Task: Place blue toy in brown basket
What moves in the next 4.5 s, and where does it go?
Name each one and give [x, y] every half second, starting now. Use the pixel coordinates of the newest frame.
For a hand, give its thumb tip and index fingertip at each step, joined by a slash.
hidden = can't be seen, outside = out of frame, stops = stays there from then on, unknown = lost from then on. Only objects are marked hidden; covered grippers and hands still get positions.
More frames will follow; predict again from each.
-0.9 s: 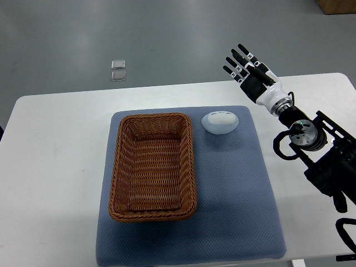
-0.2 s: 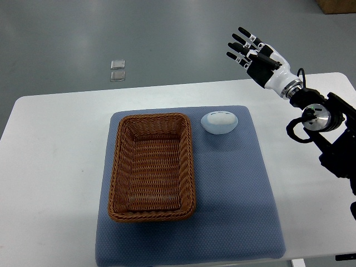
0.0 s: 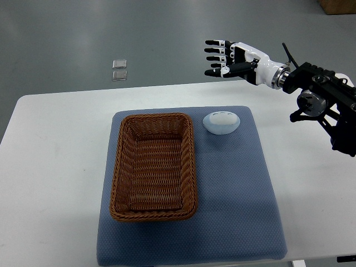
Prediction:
pale blue oval toy: [220, 122] [220, 122] [220, 122] [220, 122] [224, 112] [166, 104] [156, 136] [150, 152] stops
black and white robot hand: [222, 72]/[206, 73] [216, 106]/[199, 76] [216, 133]/[200, 104] [215, 138]/[201, 113] [214, 116]/[209, 100] [154, 107]/[146, 88] [146, 141]/[138, 124] [146, 164]/[131, 139] [134, 156]/[113, 123] [122, 102]/[107, 62]

